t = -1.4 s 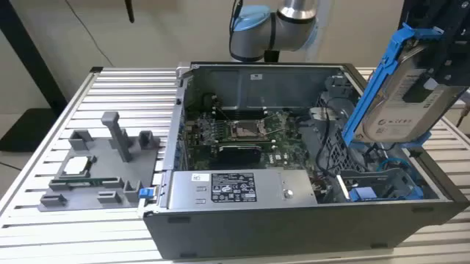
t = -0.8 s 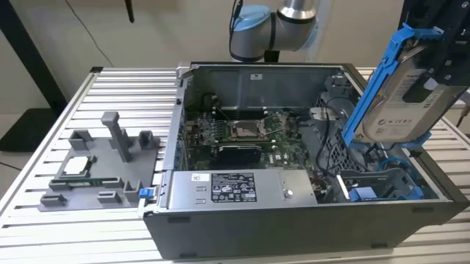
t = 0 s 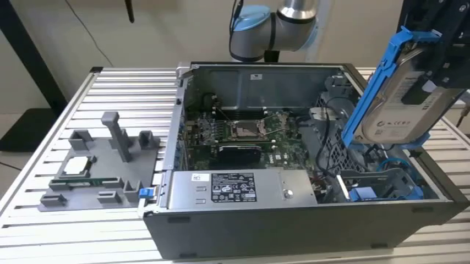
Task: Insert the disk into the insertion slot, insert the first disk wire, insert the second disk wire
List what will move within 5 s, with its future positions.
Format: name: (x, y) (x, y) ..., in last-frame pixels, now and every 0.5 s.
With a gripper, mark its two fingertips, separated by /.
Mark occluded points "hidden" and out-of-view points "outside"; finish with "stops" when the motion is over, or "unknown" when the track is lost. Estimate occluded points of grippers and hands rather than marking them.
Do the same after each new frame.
hard disk in blue caddy: (403, 92) (404, 98) (405, 104) (405, 109) (404, 114) (403, 118) (402, 122) (400, 127) (396, 134) (392, 139) (389, 144)
gripper: (404, 97)/(404, 97) (404, 101)/(404, 101) (405, 107)/(405, 107) (407, 114)/(407, 114) (408, 119)/(408, 119) (409, 123)/(409, 123) (409, 127)/(409, 127) (407, 131)/(407, 131) (404, 136)/(404, 136) (401, 141)/(401, 141) (398, 146)/(398, 146)

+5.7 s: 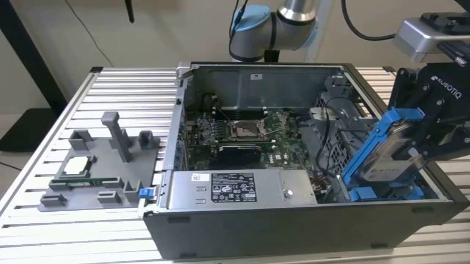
hard disk in blue caddy: (386, 150) (384, 153) (382, 156) (380, 159) (375, 169) (367, 188) (365, 192) stops
gripper: (395, 151)/(395, 151) (392, 155)/(392, 155) (389, 159)/(389, 159) (386, 163)/(386, 163) (376, 136)/(406, 184) (381, 128)/(413, 176) (385, 120)/(418, 167) (379, 114)/(410, 159) (372, 109)/(401, 151) (368, 109)/(396, 151) (366, 110)/(393, 152)

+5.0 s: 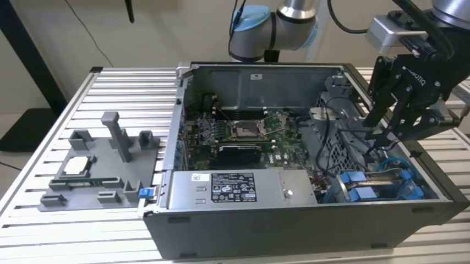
black disk wire with connector: (369, 135) (368, 135) (368, 136) (368, 136) (368, 136) (369, 136) (372, 139) (377, 143) (379, 145) (380, 148) (381, 150)
gripper: (366, 110)/(393, 152) (366, 113)/(393, 154) (372, 137)/(372, 137) (371, 135)/(371, 135) (370, 134)/(370, 134) (370, 135)/(370, 135) (376, 138)/(376, 138) (383, 143)/(383, 143) (387, 150)/(387, 150) (390, 153)/(390, 153) (388, 154)/(388, 154)

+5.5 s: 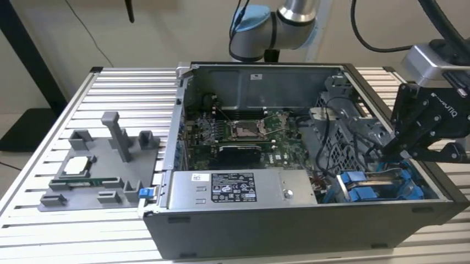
gripper: (389, 156)/(389, 156) (394, 159)/(394, 159) (394, 161)/(394, 161) (394, 162)/(394, 162) (394, 163)/(394, 163) (393, 164)/(393, 164) (391, 166)/(391, 166) stops

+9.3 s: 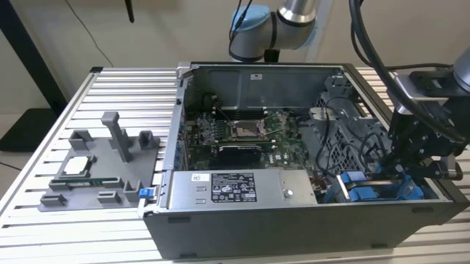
gripper: (388, 169)/(388, 169) (387, 169)/(387, 169) (388, 169)/(388, 169) (389, 171)/(389, 171) (384, 146)/(406, 193) (384, 146)/(406, 193) (388, 140)/(411, 188) (393, 133)/(417, 180) (394, 128)/(418, 175) (400, 126)/(425, 171) (407, 124)/(433, 169)

